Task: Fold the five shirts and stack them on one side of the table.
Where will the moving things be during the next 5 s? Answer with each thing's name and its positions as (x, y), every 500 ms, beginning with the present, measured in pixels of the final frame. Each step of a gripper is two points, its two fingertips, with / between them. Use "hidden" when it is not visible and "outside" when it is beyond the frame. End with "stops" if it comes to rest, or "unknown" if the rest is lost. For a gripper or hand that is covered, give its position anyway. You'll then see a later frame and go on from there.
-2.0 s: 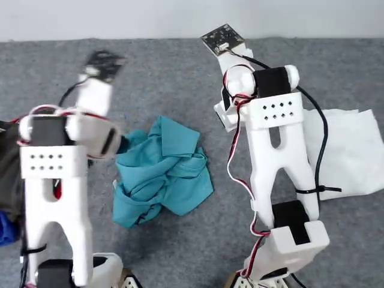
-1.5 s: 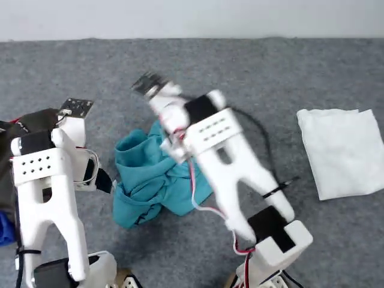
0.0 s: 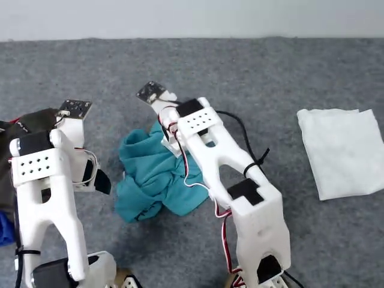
teal T-shirt: (162, 171) (162, 171) (162, 171) (163, 171) (163, 170) (168, 162) (177, 145) (181, 134) (167, 147) (153, 161) (160, 157)
left gripper: (111, 191)/(109, 194) (111, 191)/(109, 194) (111, 191)/(109, 194) (111, 192)/(109, 195) (112, 193)/(109, 197) (112, 193)/(109, 197) (112, 193)/(109, 196) (113, 191)/(110, 194) (115, 185)/(112, 189) (117, 179)/(114, 183) (127, 166)/(123, 170)
right gripper: (170, 147)/(180, 142) (175, 133)/(184, 128) (172, 132)/(182, 127) (171, 131)/(180, 126) (176, 122)/(182, 119) (182, 104)/(187, 101) (188, 70)/(194, 66) (185, 49)/(192, 44) (145, 77)/(151, 72) (104, 105)/(109, 100) (124, 92)/(129, 87)

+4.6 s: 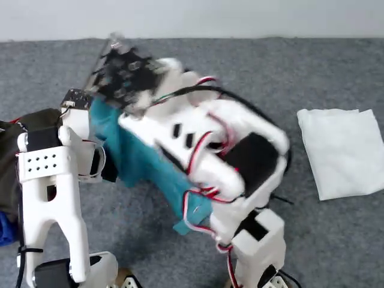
teal T-shirt: (154, 162) (162, 156) (169, 150) (176, 145) (176, 145) (177, 145) (184, 148) (185, 148) (185, 148) (187, 149) (188, 152)
left gripper: (118, 179)/(114, 182) (129, 163)/(126, 167) (140, 147)/(137, 152) (149, 134)/(146, 139) (150, 132)/(146, 137) (149, 129)/(144, 134) (141, 118)/(135, 125) (157, 117)/(146, 128) (166, 116)/(154, 126) (170, 117)/(163, 124) (165, 120)/(157, 126)
right gripper: (105, 105)/(110, 100) (129, 89)/(134, 84) (153, 72)/(158, 68) (172, 59)/(176, 55) (171, 59)/(176, 55) (175, 60)/(180, 55) (194, 63)/(198, 60) (199, 64)/(204, 61) (197, 65)/(202, 61) (197, 68)/(202, 64) (200, 78)/(205, 75)

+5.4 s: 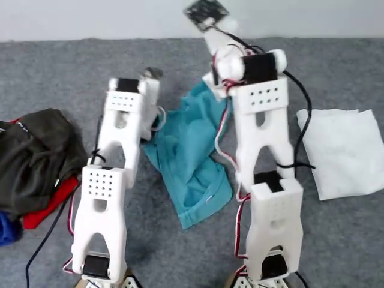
teal T-shirt: (191, 152) (199, 149) (203, 148) (203, 148) (203, 148) (203, 148) (203, 148) (202, 145) (200, 140) (198, 134) (195, 133)
left gripper: (152, 138)/(142, 143) (161, 171)/(151, 176) (183, 200)/(172, 204) (202, 216)/(190, 220) (203, 218)/(191, 223) (202, 221)/(192, 226) (200, 227)/(193, 230) (185, 216)/(180, 218) (152, 179)/(148, 182) (119, 141)/(116, 146) (118, 121)/(116, 126)
right gripper: (209, 85)/(214, 82) (239, 95)/(244, 92) (250, 99)/(256, 97) (252, 102)/(257, 100) (256, 109)/(261, 107) (258, 113)/(263, 110) (258, 113)/(263, 110) (258, 111)/(265, 109) (259, 108)/(269, 106) (260, 104)/(274, 102) (200, 164)/(215, 159)

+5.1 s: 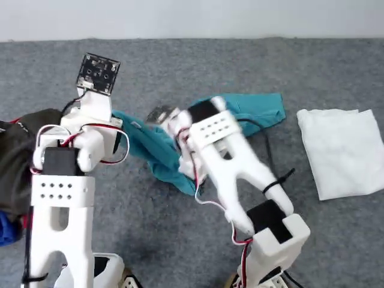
teal T-shirt: (194, 133) (186, 132) (185, 131) (183, 129) (174, 125) (184, 151) (184, 153) (184, 154) (183, 148) (181, 131) (178, 115)
left gripper: (118, 118)/(116, 122) (92, 117)/(90, 122) (87, 117)/(85, 122) (86, 115)/(83, 120) (80, 111)/(78, 115) (84, 117)/(82, 122) (93, 118)/(90, 123) (102, 120)/(99, 125) (105, 117)/(102, 121) (99, 106)/(96, 110) (94, 96)/(89, 98)
right gripper: (188, 176)/(203, 170) (185, 174)/(198, 168) (191, 167)/(200, 163) (204, 148)/(209, 145) (226, 110)/(234, 106) (219, 160)/(232, 153) (217, 172)/(228, 166) (214, 184)/(223, 179) (219, 173)/(227, 169) (237, 127)/(244, 123) (254, 80)/(260, 77)

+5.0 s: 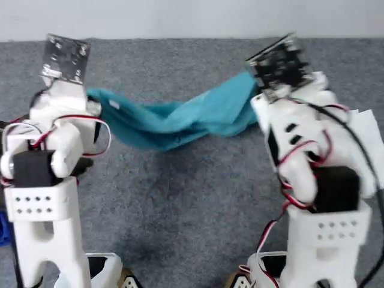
teal T-shirt: (178, 115) (184, 96) (195, 132) (198, 155) (193, 149) (188, 144) (186, 147) (185, 157) (185, 167) (185, 171) (185, 173)
left gripper: (94, 96)/(89, 98) (55, 34)/(49, 32) (22, 45)/(14, 44) (29, 67)/(22, 68) (62, 71)/(57, 72) (96, 75)/(92, 76) (106, 91)/(102, 93) (100, 117)/(96, 119) (94, 142)/(90, 145) (94, 156)/(90, 159) (97, 162)/(93, 166)
right gripper: (254, 80)/(260, 77) (312, 31)/(325, 23) (362, 65)/(370, 56) (356, 86)/(358, 79) (312, 67)/(315, 62) (268, 47)/(272, 44) (247, 69)/(252, 67) (242, 118)/(247, 116) (237, 168)/(241, 165) (236, 194)/(241, 192) (238, 206)/(243, 204)

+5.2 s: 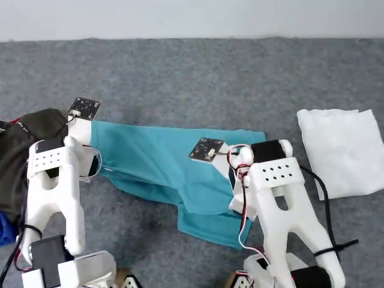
teal T-shirt: (185, 173) (185, 174) (185, 176) (185, 176) (185, 176) (185, 176) (185, 176) (185, 176) (187, 172) (197, 167) (207, 162)
left gripper: (98, 165)/(94, 169) (100, 169)/(96, 173) (102, 174)/(99, 179) (102, 172)/(98, 178) (102, 172)/(98, 178) (102, 172)/(98, 178) (102, 171)/(98, 179) (103, 170)/(98, 181) (103, 170)/(98, 182) (103, 172)/(99, 183) (104, 173)/(99, 185)
right gripper: (239, 211)/(244, 208) (239, 218)/(247, 217) (236, 230)/(249, 233) (234, 235)/(246, 237) (235, 219)/(247, 219) (228, 224)/(242, 222) (233, 202)/(248, 200) (246, 160)/(260, 158) (244, 145)/(252, 143) (256, 136)/(263, 135) (269, 128)/(275, 127)

